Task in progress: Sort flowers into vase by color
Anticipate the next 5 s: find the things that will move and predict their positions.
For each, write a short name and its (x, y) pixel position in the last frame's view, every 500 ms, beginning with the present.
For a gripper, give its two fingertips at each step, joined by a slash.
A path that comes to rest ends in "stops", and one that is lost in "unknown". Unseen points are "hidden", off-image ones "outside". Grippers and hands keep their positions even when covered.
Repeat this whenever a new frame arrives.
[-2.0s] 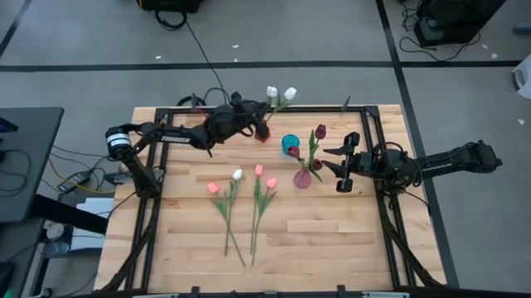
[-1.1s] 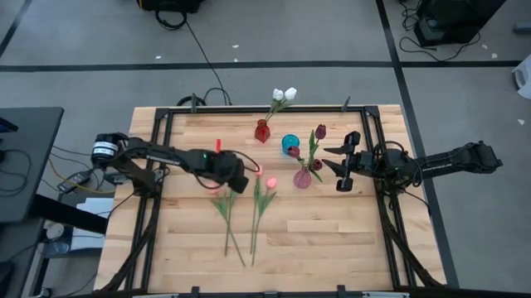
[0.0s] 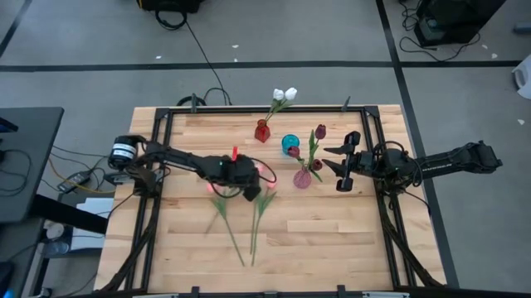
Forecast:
white tulip: (236, 190) (248, 128) (256, 98) (262, 94) (265, 100) (260, 101) (256, 96) stops
pink tulip: (256, 199) (256, 199) (256, 199) (256, 199) (256, 199) (256, 199) (256, 199) (256, 199) (254, 196) (253, 188) (261, 171)
pink tulip: (263, 209) (263, 209) (263, 209) (263, 209) (263, 209) (263, 209) (263, 209) (263, 209) (262, 209) (257, 199) (260, 177)
robot's left gripper: (246, 176)/(247, 177) (261, 114)/(261, 114) (254, 78)/(255, 79) (264, 82)/(265, 82) (268, 96)/(271, 99) (258, 107)/(266, 115) (244, 143)/(251, 151) (247, 186)/(256, 192) (254, 185)/(261, 190) (257, 189)/(257, 190) (272, 158)/(273, 159)

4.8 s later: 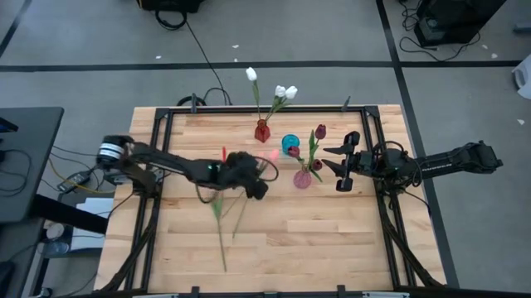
pink tulip: (254, 179) (270, 158) (275, 134) (271, 115) (266, 116) (269, 116) (271, 115) (269, 132) (268, 136) (270, 141) (281, 160)
pink tulip: (251, 187) (274, 163) (280, 137) (271, 116) (268, 116) (268, 118) (265, 118) (264, 138) (266, 140) (270, 143) (283, 160)
robot's left gripper: (262, 171)/(262, 172) (276, 152)/(277, 154) (279, 130)/(280, 131) (273, 108)/(275, 110) (266, 108)/(268, 109) (268, 106)/(270, 107) (268, 107)/(270, 108) (266, 124)/(268, 125) (267, 128)/(269, 129) (272, 132)/(274, 133) (285, 148)/(286, 150)

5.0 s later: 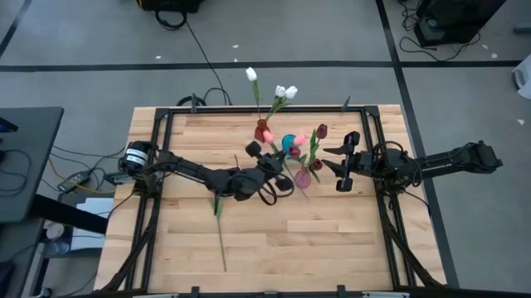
pink tulip: (281, 160) (267, 164) (257, 171) (254, 173) (254, 173) (255, 177) (259, 176) (259, 178) (259, 178) (255, 178) (248, 175)
pink tulip: (283, 160) (269, 166) (260, 178) (259, 186) (262, 189) (266, 191) stops
robot's left gripper: (285, 148)/(286, 150) (274, 149)/(275, 150) (263, 163)/(264, 165) (260, 162)/(261, 163) (257, 169)/(263, 175) (259, 173)/(265, 179) (273, 165)/(279, 171) (273, 160)/(278, 167) (272, 168)/(273, 169) (271, 169)/(271, 169) (266, 168)/(266, 168)

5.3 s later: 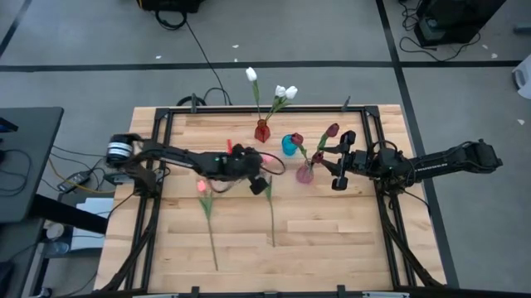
pink tulip: (244, 174) (253, 149) (262, 123) (282, 118) (289, 120) (295, 129) (300, 137) stops
pink tulip: (267, 193) (267, 193) (267, 193) (267, 193) (267, 193) (267, 193) (267, 193) (267, 193) (267, 193) (267, 193) (251, 190)
robot's left gripper: (261, 166)/(261, 166) (269, 142)/(269, 142) (261, 116)/(261, 117) (280, 109)/(280, 110) (288, 111)/(288, 112) (292, 117)/(295, 121) (284, 138)/(289, 145) (263, 162)/(270, 167) (261, 173)/(268, 177) (260, 175)/(267, 179) (257, 177)/(257, 177)

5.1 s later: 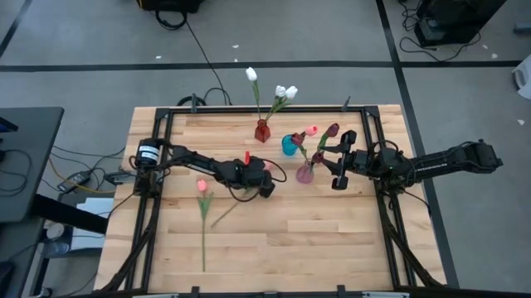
pink tulip: (246, 190) (257, 165) (262, 155) (267, 145) (271, 135) (280, 127) (289, 119) (289, 115) (291, 116) (293, 124) (292, 126)
robot's left gripper: (257, 176)/(258, 177) (271, 154)/(271, 154) (274, 141)/(274, 141) (273, 136)/(274, 136) (275, 123)/(276, 124) (289, 112)/(289, 112) (294, 110)/(294, 110) (289, 104)/(289, 104) (292, 105)/(292, 105) (294, 117)/(294, 117) (294, 119)/(297, 124)
robot's right gripper: (318, 157)/(320, 147) (317, 158)/(319, 148) (318, 157)/(320, 147) (329, 159)/(331, 147) (335, 159)/(337, 147) (334, 160)/(336, 148) stops

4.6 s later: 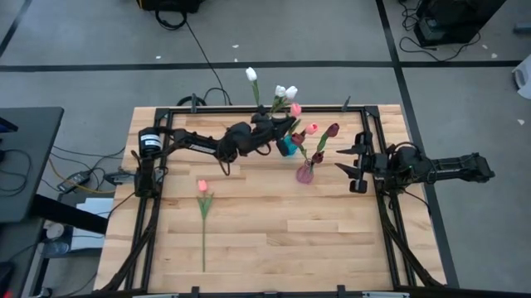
pink tulip: (293, 126) (292, 127) (289, 130) (282, 138) (280, 139) (280, 139) (280, 139) (280, 139) (280, 139) (275, 136) (276, 136)
pink tulip: (203, 214) (203, 214) (203, 214) (203, 214) (203, 214) (203, 214) (203, 214) (203, 214) (223, 202) (258, 172) (266, 154)
robot's left gripper: (295, 118)/(296, 119) (293, 119)/(297, 125) (283, 126)/(288, 134) (246, 166)/(252, 172) (216, 204)/(224, 207) (211, 204)/(219, 207) (199, 195)/(207, 198) (203, 197)/(209, 199) (228, 190)/(228, 191) (277, 153)/(277, 153) (270, 151)/(270, 151)

